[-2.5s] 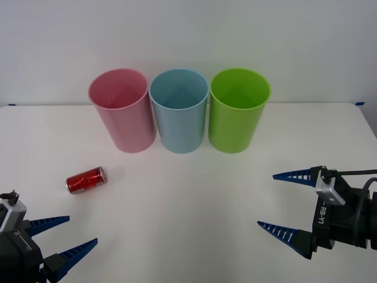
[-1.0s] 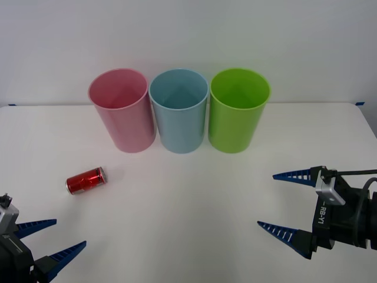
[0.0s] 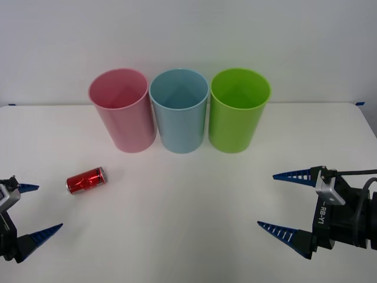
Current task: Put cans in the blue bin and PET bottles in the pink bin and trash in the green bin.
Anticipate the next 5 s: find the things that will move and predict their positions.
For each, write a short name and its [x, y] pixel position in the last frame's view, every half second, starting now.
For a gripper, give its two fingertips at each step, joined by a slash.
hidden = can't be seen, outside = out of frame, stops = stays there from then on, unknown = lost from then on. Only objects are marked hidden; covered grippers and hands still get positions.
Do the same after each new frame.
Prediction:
robot's left gripper: [61, 227]/[38, 192] [63, 208]/[44, 173] [65, 203]/[48, 169] [71, 202]/[56, 170] [86, 199]/[71, 168] [92, 193]/[79, 165] [95, 195]/[82, 167] [95, 198]/[82, 170] [95, 193]/[88, 178] [91, 183]/[90, 181] [90, 185]/[89, 183]

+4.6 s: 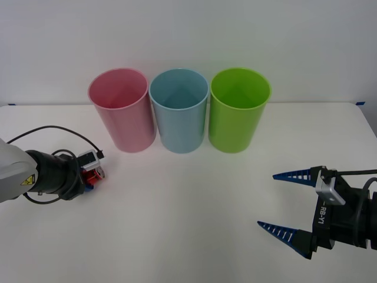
red soda can: [87, 179] [84, 185] [82, 195] [86, 195] [102, 168] [109, 137] [117, 101] [135, 67] [154, 50] [167, 52] [172, 58]
robot's left gripper: [91, 182]/[90, 180] [89, 187]/[88, 184] [90, 197]/[89, 195] [96, 204]/[95, 202] [117, 172]/[116, 170] [128, 136]/[126, 135] [130, 101]/[128, 100] [147, 69]/[145, 68] [169, 43]/[167, 42] [180, 52]/[178, 52] [186, 62]/[184, 61]

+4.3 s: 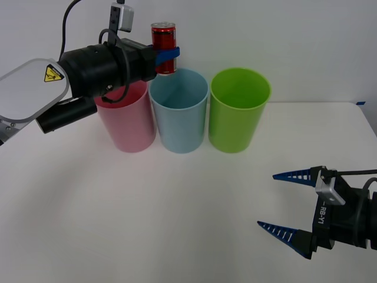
red soda can: [164, 49] [169, 55] [174, 61] [178, 66] [179, 77] [184, 114] hidden hidden hidden hidden hidden
robot's left gripper: [176, 48]/[174, 47] [183, 56]/[181, 56] [188, 63]/[186, 62] [187, 68]/[185, 67] [194, 67]/[177, 61] [199, 65]/[172, 56] [201, 35]/[172, 28] [165, 27]/[138, 17] [118, 99]/[95, 77] [101, 159]/[79, 135] [96, 200]/[73, 177]

